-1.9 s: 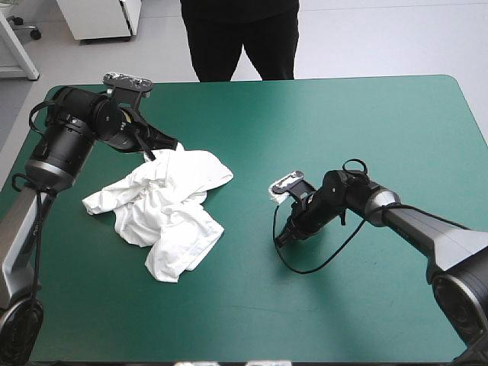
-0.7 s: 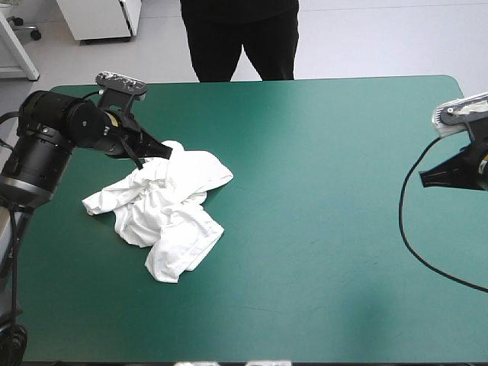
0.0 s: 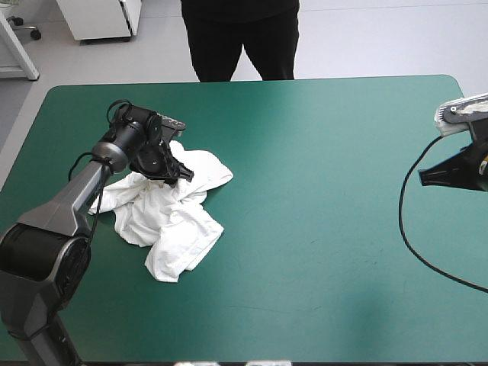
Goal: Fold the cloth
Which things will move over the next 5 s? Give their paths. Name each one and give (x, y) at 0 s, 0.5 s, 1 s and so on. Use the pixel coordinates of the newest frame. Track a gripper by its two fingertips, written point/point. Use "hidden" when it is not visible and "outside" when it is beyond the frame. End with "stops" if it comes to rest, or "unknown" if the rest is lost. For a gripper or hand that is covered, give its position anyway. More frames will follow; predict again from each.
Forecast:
white T-shirt: (166, 207) (166, 208) (210, 214) (245, 222) (257, 225) stops
left gripper: (155, 178)/(172, 185) (167, 186)/(171, 187) (217, 193)/(220, 195) (257, 203)/(260, 206) (269, 204)/(279, 210) (243, 175)/(263, 187) (192, 196)/(211, 207) (179, 243)/(195, 257) (186, 261)/(197, 271) (194, 268)/(197, 270) (194, 268)/(197, 270)
right gripper: (450, 172)/(453, 170) (451, 171)/(454, 169) (452, 170)/(455, 169) (453, 170)/(456, 169) (453, 170)/(456, 169) (447, 170)/(451, 168) (437, 168)/(445, 166) (433, 167)/(445, 165) (416, 167)/(432, 165) (389, 168)/(412, 165) (352, 209)/(373, 203)

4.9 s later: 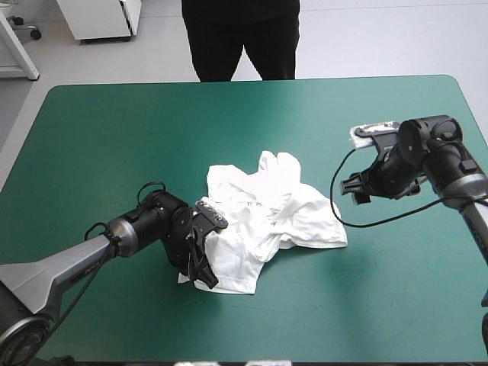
white T-shirt: (258, 223) (258, 223) (260, 222) (262, 215) (261, 196) (247, 125) (248, 137) (252, 171) (257, 205) (261, 216) (266, 222)
left gripper: (194, 268)/(197, 270) (194, 268)/(197, 270) (194, 268)/(197, 270) (190, 244)/(193, 247) (176, 194)/(179, 198) (108, 80)/(111, 84) (113, 69)/(116, 73) (135, 84)/(138, 86) (158, 98)/(161, 100) (156, 107)/(165, 109) (149, 114)/(164, 117)
right gripper: (357, 200)/(379, 194) (337, 226)/(357, 220) (335, 227)/(345, 223) (337, 205)/(340, 204) (341, 162)/(344, 160) (390, 48)/(393, 44) (383, 48)/(386, 44) (363, 75)/(366, 72) (343, 102)/(346, 100) (348, 102)/(357, 100) (359, 96)/(376, 93)

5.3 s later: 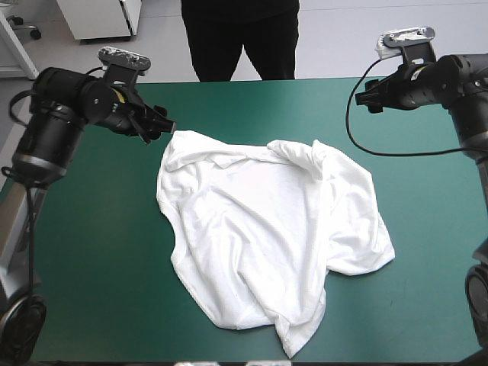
white T-shirt: (269, 226) (269, 226) (269, 226) (269, 226) (269, 225) (268, 224) (267, 223) (262, 207) (244, 153) (228, 171) (236, 205)
left gripper: (143, 119)/(164, 123) (156, 208)/(176, 213) (164, 249)/(183, 257) (170, 251)/(179, 255) (172, 250)/(175, 252) (168, 247)/(171, 248) (163, 243)/(166, 245) (150, 196)/(153, 198) (74, 76)/(77, 80) outside outside
right gripper: (368, 91)/(390, 88) (383, 159)/(406, 153) (394, 179)/(418, 174) (390, 199)/(413, 194) (386, 216)/(405, 211) (381, 227)/(394, 223) (376, 238)/(383, 235) (377, 205)/(380, 203) (421, 85)/(424, 81) outside outside

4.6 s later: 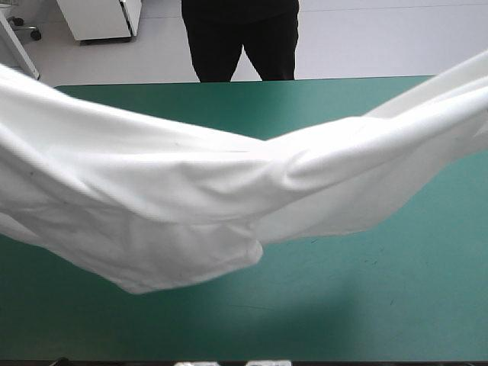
white T-shirt: (225, 179) (239, 212) (253, 223) (258, 220) (258, 219) (258, 219) (258, 219) (258, 219) (258, 219) (258, 219) (227, 213)
left gripper: outside (91, 95)/(95, 99) (138, 109)/(141, 111) (171, 112)/(174, 113) (170, 111)/(181, 112) (144, 112)/(164, 114) (105, 127)/(128, 129) (119, 179)/(138, 183) (128, 198)/(140, 202) (133, 201)/(138, 203) (93, 185)/(97, 187)
right gripper: outside (397, 142)/(400, 138) (377, 149)/(380, 147) (365, 153)/(368, 152) (360, 141)/(376, 138) (369, 124)/(389, 120) (394, 116)/(417, 112) (421, 121)/(446, 116) (424, 121)/(449, 116) (423, 119)/(448, 114) (415, 118)/(439, 112)

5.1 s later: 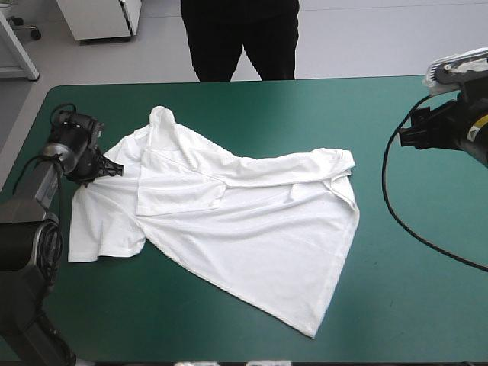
white T-shirt: (220, 211) (166, 204) (154, 203) stops
left gripper: (84, 181)/(88, 183) (35, 147)/(39, 148) (39, 140)/(47, 141) (94, 124)/(118, 128) (171, 217)/(191, 236) (188, 267)/(206, 290) (191, 301)/(208, 323) (198, 316)/(206, 326) (203, 315)/(206, 318) stops
right gripper: (413, 117)/(437, 111) (374, 128)/(400, 117) (369, 133)/(395, 121) (374, 135)/(400, 124) (371, 140)/(397, 129) (366, 143)/(391, 133) (360, 145)/(384, 135) (343, 147)/(365, 137) (302, 152)/(322, 143) (277, 158)/(293, 152) (270, 166)/(281, 161)

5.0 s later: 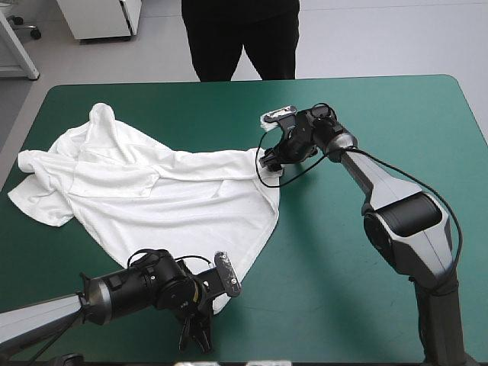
white T-shirt: (154, 203) (154, 202) (191, 172) (233, 136) (239, 122) (239, 121) (254, 88) (271, 77) (273, 109) (273, 160) (273, 211)
left gripper: (204, 315)/(207, 318) (207, 311)/(210, 314) (180, 188)/(183, 192) (99, 64)/(102, 68) (22, 0)/(25, 4) outside outside (163, 0)/(167, 0) (164, 62)/(167, 62) (165, 164)/(168, 166) (166, 267)/(169, 269)
right gripper: (270, 166)/(281, 161) (274, 162)/(277, 160) (318, 107)/(321, 104) (388, 42)/(391, 37) (440, 8)/(444, 5) (442, 0)/(446, 0) outside (362, 9)/(366, 7) (365, 68)/(368, 66) (368, 167)/(372, 164) (372, 265)/(375, 262)

